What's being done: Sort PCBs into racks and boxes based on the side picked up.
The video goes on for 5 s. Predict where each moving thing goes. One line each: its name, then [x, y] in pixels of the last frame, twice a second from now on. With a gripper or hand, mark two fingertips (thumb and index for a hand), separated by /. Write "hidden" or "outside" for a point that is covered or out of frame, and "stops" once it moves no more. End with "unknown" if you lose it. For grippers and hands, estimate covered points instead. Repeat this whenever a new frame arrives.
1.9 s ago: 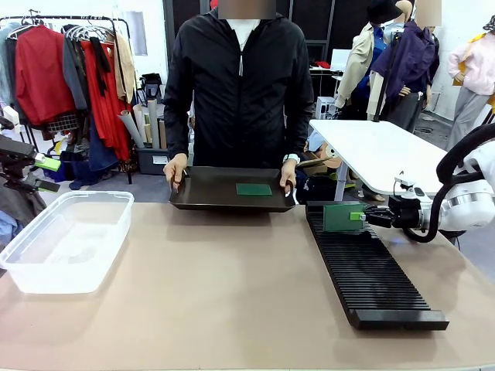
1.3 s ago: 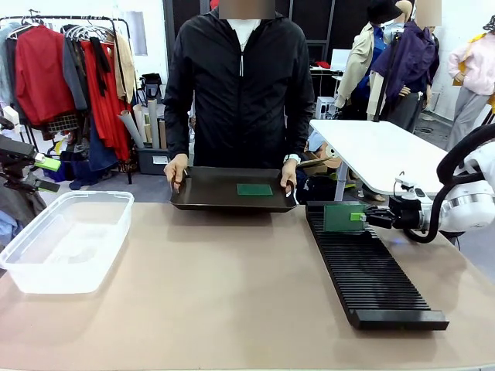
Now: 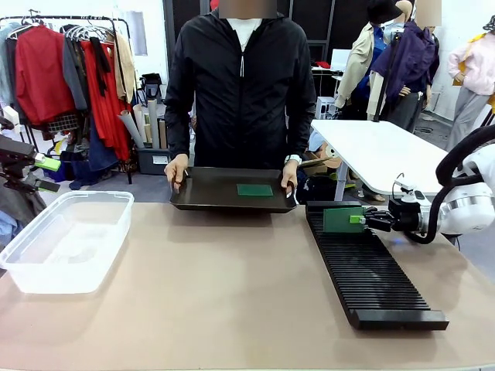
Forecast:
green circuit board: [254, 189] [254, 189] [254, 188] [253, 184] [253, 179] [253, 177] [255, 178] [253, 182] [251, 182] stops
hand on the right: [284, 186]/[288, 193] [283, 186]/[288, 193] [283, 180]/[291, 190] [279, 178]/[287, 184] [273, 181]/[275, 177] [265, 180]/[265, 171] [263, 172]/[253, 167] [258, 172]/[252, 169] [254, 173]/[252, 166] stops
robot's right gripper: [350, 219]/[350, 219] [349, 221]/[351, 224] [349, 219]/[356, 227] [356, 215]/[366, 225] [359, 216]/[369, 226] [358, 216]/[368, 226] [358, 216]/[368, 226] [358, 216]/[368, 226] [365, 210]/[377, 220] [393, 191]/[407, 199] [395, 184]/[414, 184]

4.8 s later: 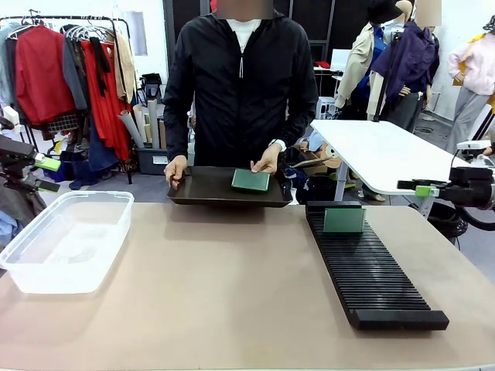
green circuit board: [251, 179] [248, 179] [247, 174] [244, 166] [234, 161] [230, 165] [230, 176] [227, 175] [230, 175] [232, 175] [235, 173]
hand on the right: [253, 171]/[252, 163] [251, 169]/[251, 162] [250, 164]/[249, 158] [246, 158]/[244, 151] [235, 152]/[234, 146] [231, 155]/[230, 149] [231, 165]/[228, 158] [227, 165]/[224, 157] [230, 165]/[227, 157] [233, 165]/[229, 157] [236, 163]/[233, 155]
robot's right gripper: [398, 185]/[416, 189] [387, 187]/[403, 177] [386, 191]/[399, 169] [387, 192]/[400, 169] [387, 192]/[400, 169] [387, 192]/[400, 169] [387, 192]/[400, 169] [385, 191]/[398, 167] [364, 181]/[376, 155] [348, 177]/[355, 150] [328, 172]/[333, 143]

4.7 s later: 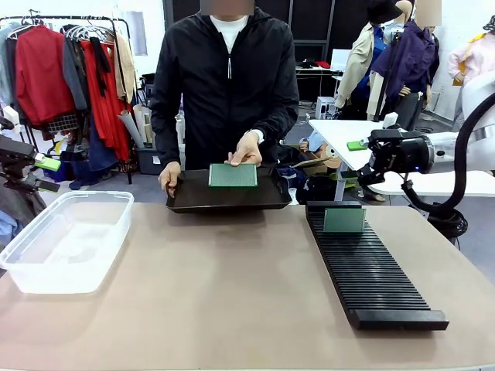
green circuit board: [233, 175] [237, 172] [242, 171] [245, 170] [252, 172] [256, 171] [256, 170] [255, 170] stops
hand on the right: [234, 165]/[230, 157] [237, 162]/[234, 154] [241, 162]/[237, 155] [244, 161]/[239, 155] [251, 162]/[244, 159] [254, 162]/[247, 158] [254, 161]/[247, 158] [253, 160]/[247, 157] [252, 159]/[246, 156] stops
robot's right gripper: [341, 175]/[348, 146] [320, 174]/[324, 145] [303, 182]/[306, 154] [292, 181]/[295, 154] [281, 177]/[284, 152] [274, 174]/[275, 151] [268, 173]/[268, 151] [265, 170]/[265, 155] [263, 167]/[263, 161] [260, 163]/[260, 162] [261, 163]/[261, 162]

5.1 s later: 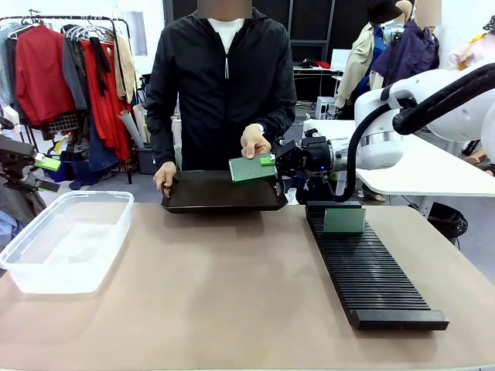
green circuit board: [253, 168] [253, 168] [254, 169] [254, 169] [254, 169] [254, 169] [254, 169] [275, 170] [305, 178] [333, 192] [353, 200]
hand on the right: [250, 158]/[244, 155] [250, 158]/[244, 155] [254, 162]/[249, 160] [270, 179]/[271, 183] [275, 186]/[278, 194] [275, 185]/[278, 193] [277, 184]/[280, 191] [278, 183]/[281, 191] [283, 179]/[284, 190] stops
robot's right gripper: [261, 163]/[261, 162] [261, 164]/[261, 163] [262, 164]/[262, 163] [262, 164]/[262, 164] [262, 164]/[262, 164] [262, 164]/[262, 164] [264, 164]/[264, 163] [283, 164]/[283, 164] [316, 173]/[316, 173] [341, 188]/[341, 188] [363, 196]/[363, 196]

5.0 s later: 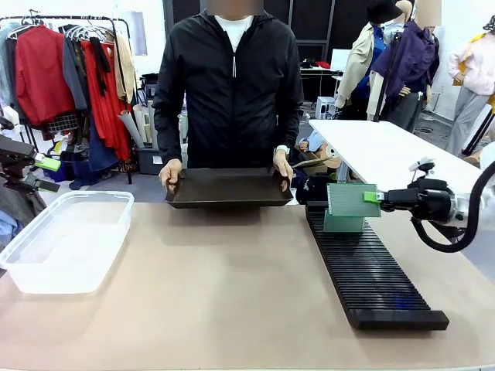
green circuit board: [353, 200] [369, 214] [372, 223] [369, 233] [367, 238] [364, 242] stops
robot's right gripper: [363, 196]/[363, 196] [379, 210]/[380, 210] [382, 219]/[383, 219] [379, 233]/[379, 233] [375, 241]/[375, 241] stops

